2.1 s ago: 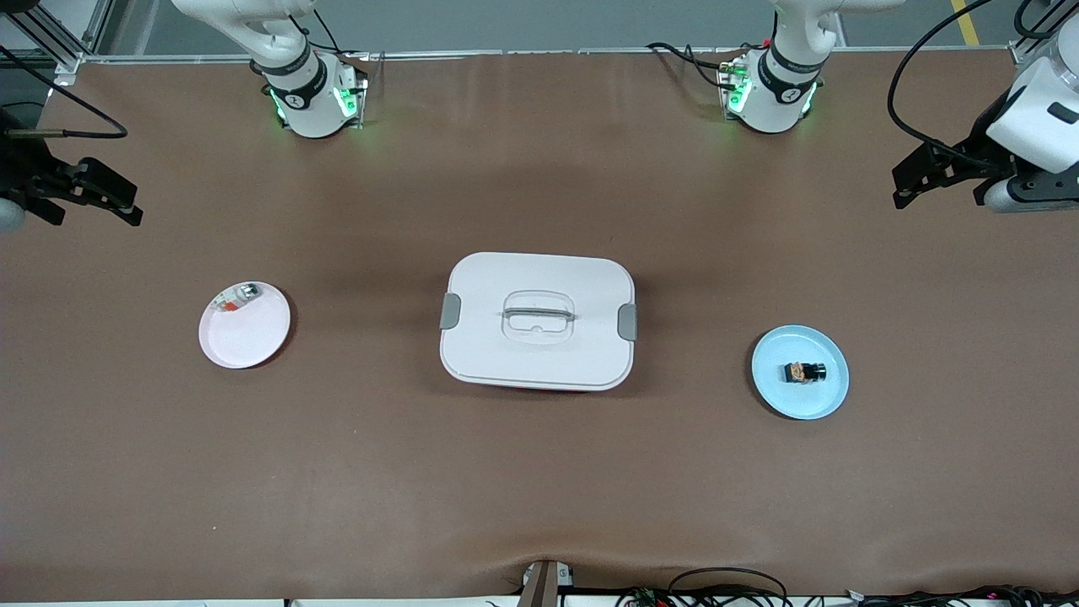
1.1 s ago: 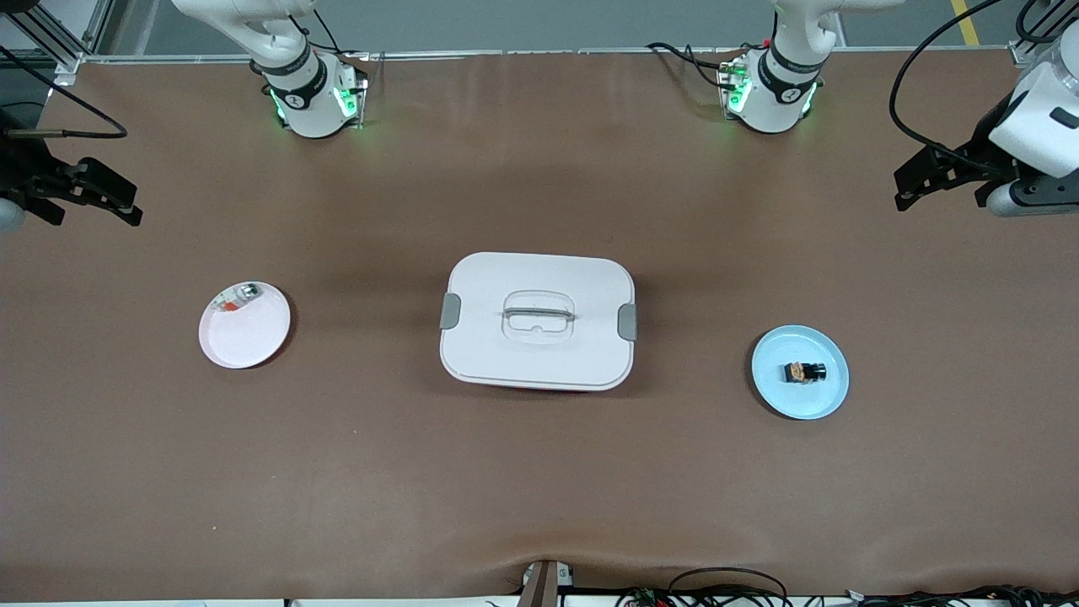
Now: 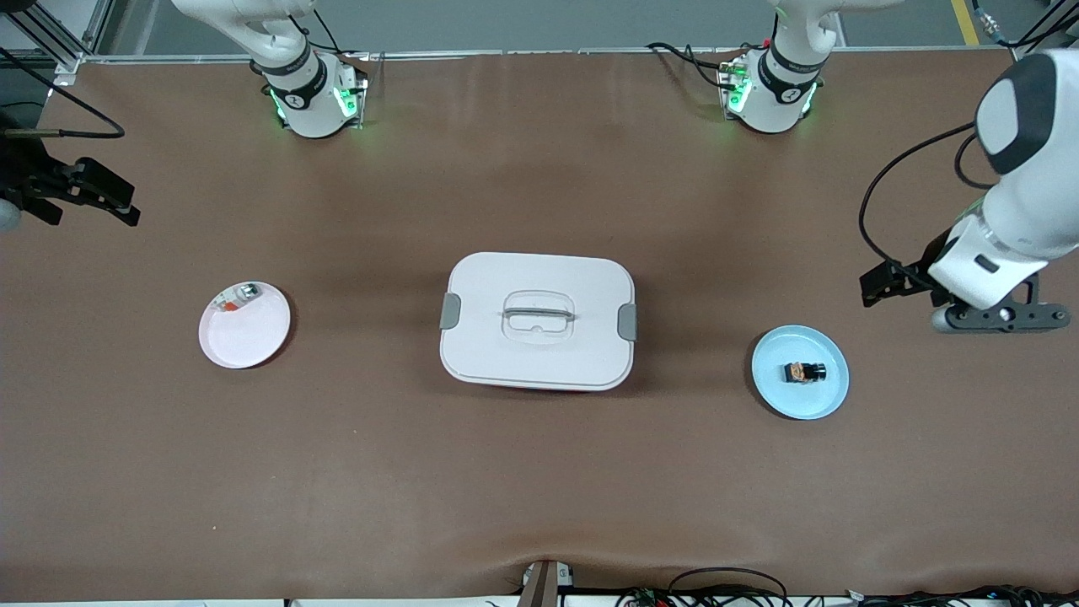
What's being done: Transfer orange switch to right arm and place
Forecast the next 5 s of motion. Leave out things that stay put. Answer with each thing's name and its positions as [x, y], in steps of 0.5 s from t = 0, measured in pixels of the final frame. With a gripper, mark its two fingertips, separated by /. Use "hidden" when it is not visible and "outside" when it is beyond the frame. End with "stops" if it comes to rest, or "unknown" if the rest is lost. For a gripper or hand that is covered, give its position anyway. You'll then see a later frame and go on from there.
robot's left gripper: [867, 301]/[930, 300] [844, 337]/[902, 336] [814, 364]/[866, 364] [803, 371]/[852, 372] [792, 373]/[839, 374] [788, 372]/[834, 373] stops

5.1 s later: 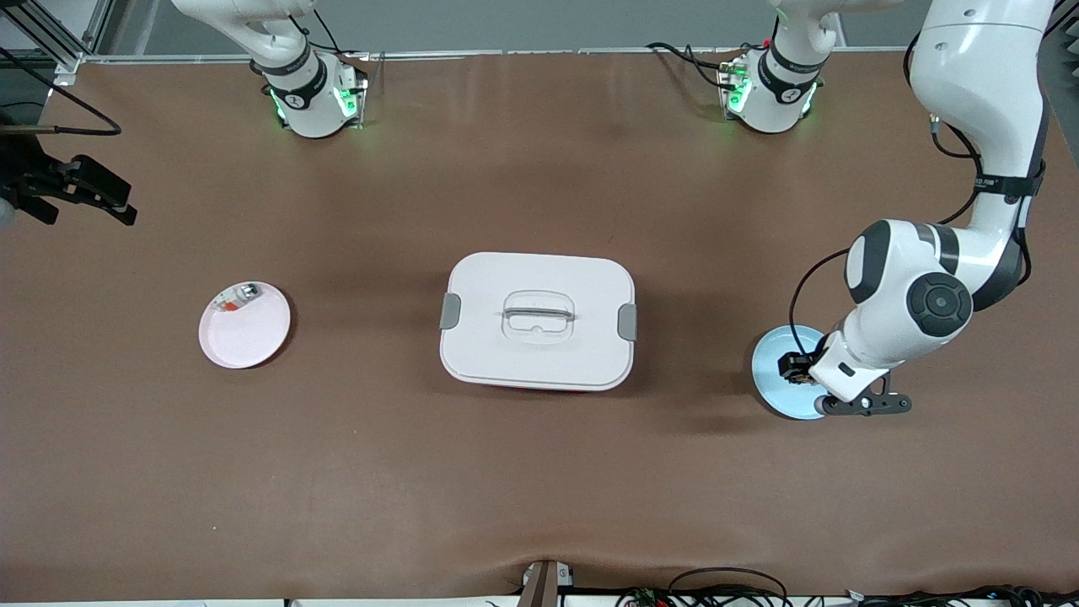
orange and black switch: [796, 369] [751, 360] [679, 346] [591, 313] [546, 301] [509, 293] [478, 285] [470, 280] stops
robot's left gripper: [787, 375]/[825, 374] [749, 366]/[786, 359] [671, 350]/[705, 332] [581, 315]/[609, 289] [513, 293]/[536, 261] [478, 300]/[494, 264] [467, 302]/[481, 265] [460, 298]/[474, 261] stops
robot's right gripper: [58, 218]/[131, 219] [58, 218]/[131, 219] [67, 220]/[139, 220] [141, 208]/[213, 199] [253, 193]/[318, 177] [372, 206]/[424, 191] [403, 224]/[439, 210] [423, 255]/[454, 249] [447, 258]/[479, 250] [454, 275]/[487, 266] [456, 277]/[489, 268]

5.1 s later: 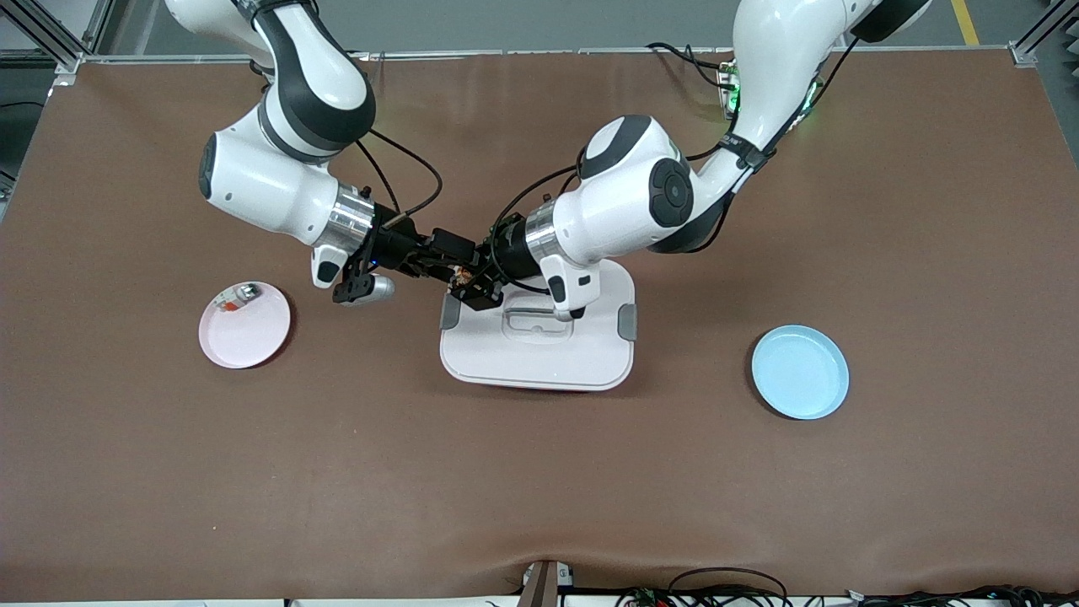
orange and black switch: [464, 275] [459, 273] [454, 271] [454, 270] [455, 270] [434, 260] [413, 251] [391, 241] [313, 252] [235, 263] [197, 278]
robot's left gripper: [452, 296]/[467, 259] [448, 293]/[463, 256] [445, 291]/[460, 254] [444, 291]/[459, 255] [445, 292]/[460, 256] [445, 297]/[464, 252] [464, 316]/[482, 266] [539, 339]/[561, 290] [652, 339]/[692, 301] [728, 339]/[779, 306] [808, 329]/[867, 304]
robot's right gripper: [456, 277]/[489, 268] [459, 278]/[488, 271] [451, 282]/[471, 277] [458, 278]/[473, 274] [467, 276]/[480, 273] [467, 277]/[480, 273] [463, 276]/[476, 271] [390, 238]/[407, 228] [281, 227]/[296, 209] [203, 254]/[214, 235] [183, 289]/[190, 272]

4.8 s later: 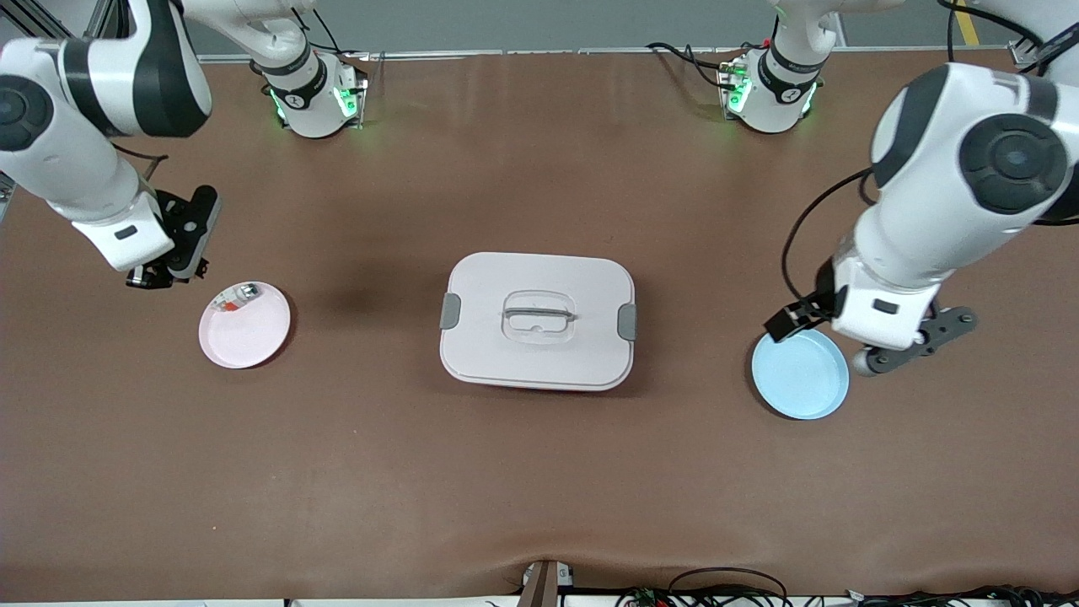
orange and black switch: [191, 270] [206, 288] [221, 305] [235, 318] [242, 323] [248, 326] stops
robot's left gripper: [777, 336]/[832, 308] [841, 312]/[904, 290] [870, 285]/[941, 271] [897, 238]/[969, 230] [898, 224]/[971, 220] stops
robot's right gripper: [182, 278]/[190, 259] [203, 292]/[209, 276] [219, 314]/[224, 298] [228, 327]/[234, 312] [231, 328]/[237, 314] [240, 331]/[246, 316] [246, 334]/[252, 320] [246, 336]/[252, 320] [234, 350]/[249, 317] [207, 342]/[237, 306] [198, 328]/[245, 311]

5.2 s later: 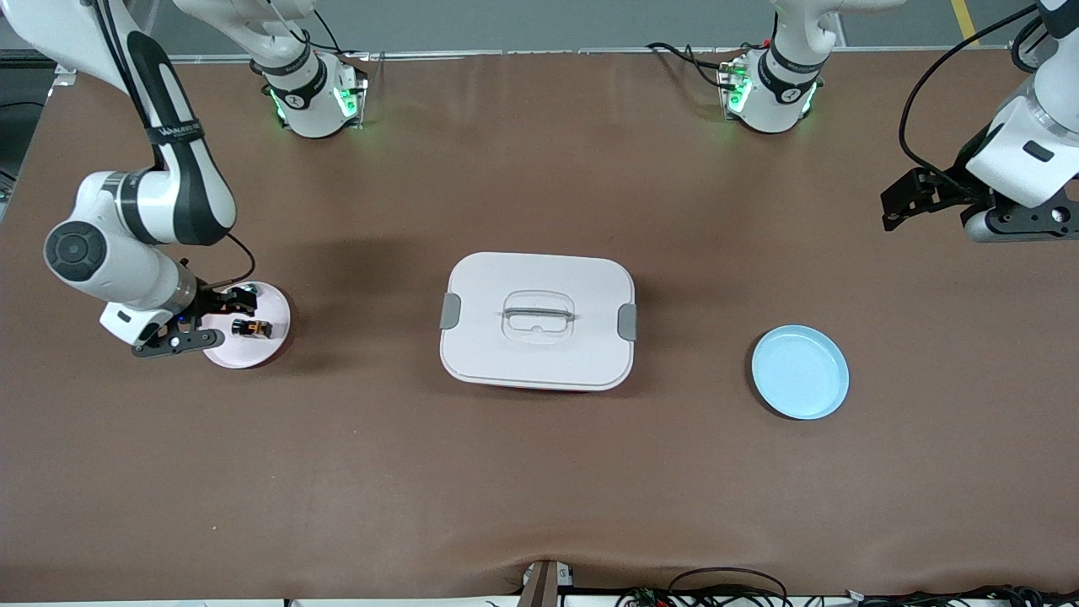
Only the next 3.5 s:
robot's right gripper: [199, 320]/[248, 312] [174, 305]/[227, 299] [135, 272]/[194, 266] [94, 252]/[163, 245] [67, 193]/[139, 189] [88, 155]/[157, 151] [71, 156]/[142, 152] [66, 198]/[137, 195]

